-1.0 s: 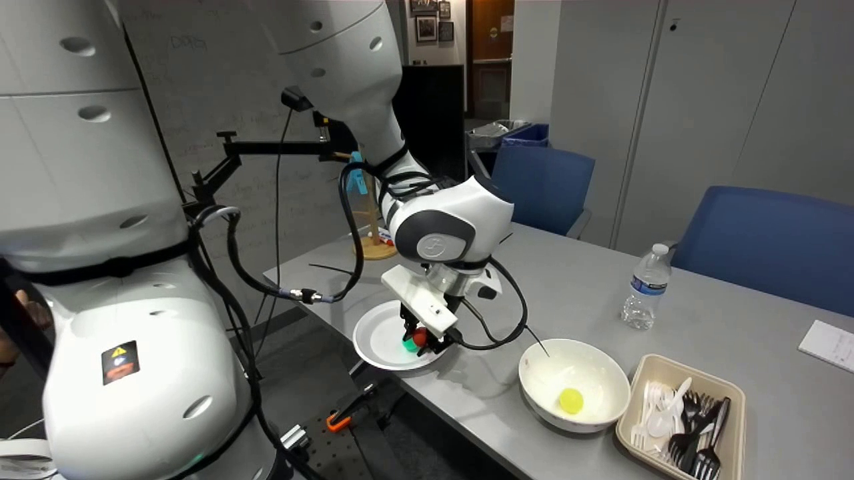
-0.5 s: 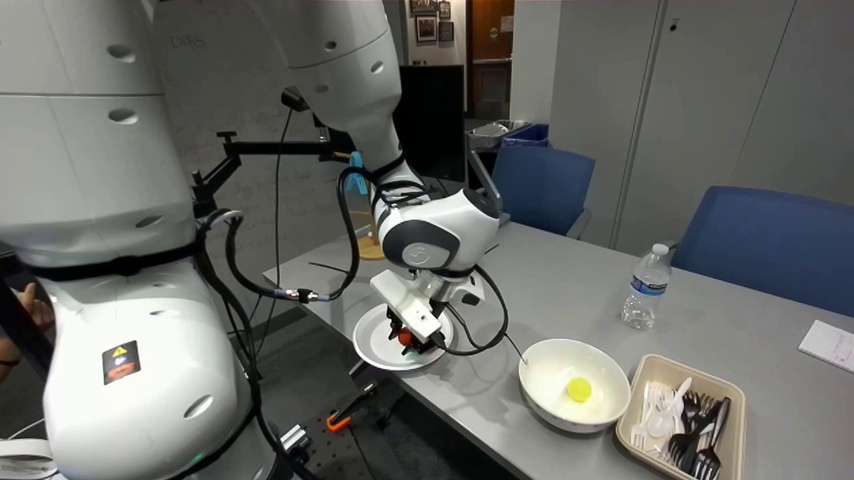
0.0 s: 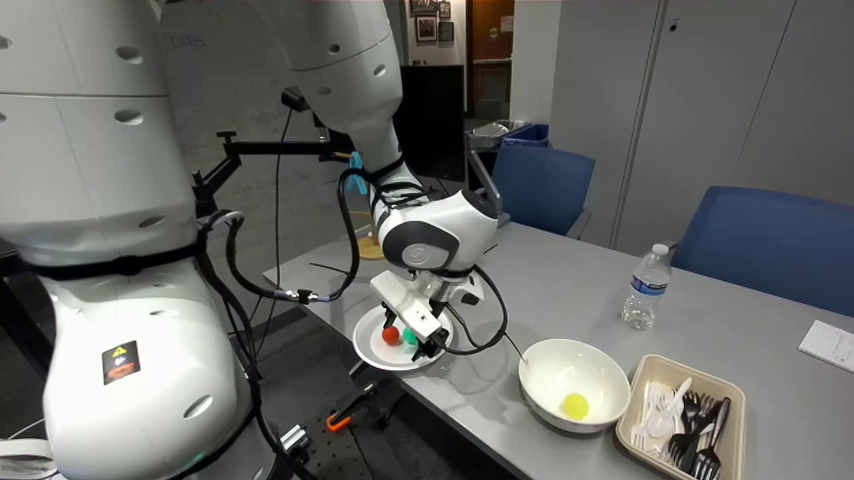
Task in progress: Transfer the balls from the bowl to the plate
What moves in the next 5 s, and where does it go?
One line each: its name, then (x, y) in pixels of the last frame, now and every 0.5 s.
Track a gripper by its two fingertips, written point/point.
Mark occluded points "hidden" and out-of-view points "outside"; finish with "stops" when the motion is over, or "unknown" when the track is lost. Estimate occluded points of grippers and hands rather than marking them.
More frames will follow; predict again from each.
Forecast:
red ball: (391, 335) (401, 315) (415, 323) (429, 333) stops
gripper: (414, 358)/(388, 329) (439, 351)/(406, 325) (478, 321)/(439, 301) (515, 309)/(472, 288) (546, 339)/(503, 313) (583, 370)/(541, 339) (602, 399)/(561, 364) (598, 415)/(559, 378) (590, 417)/(554, 381) (578, 413)/(559, 394) (577, 408)/(562, 393)

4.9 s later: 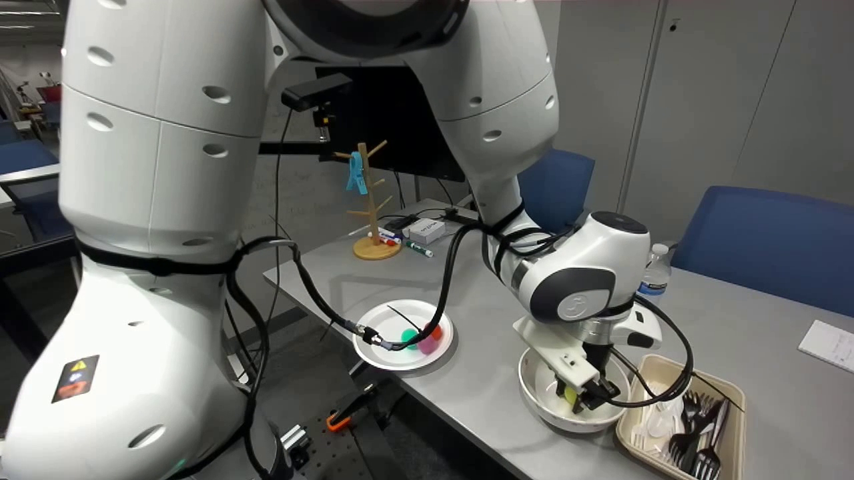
yellow ball: (571, 393) (569, 380) (535, 353) (480, 331) (430, 325) (410, 325) (403, 339) stops
gripper: (576, 410)/(561, 395) (574, 398)/(558, 383) (544, 371)/(527, 358) (484, 343)/(469, 331) (432, 341)/(419, 328) (408, 337)/(397, 324) (411, 343)/(391, 318) (428, 338)/(401, 308) (458, 319)/(424, 293) (483, 294)/(444, 271) (485, 289)/(446, 265)

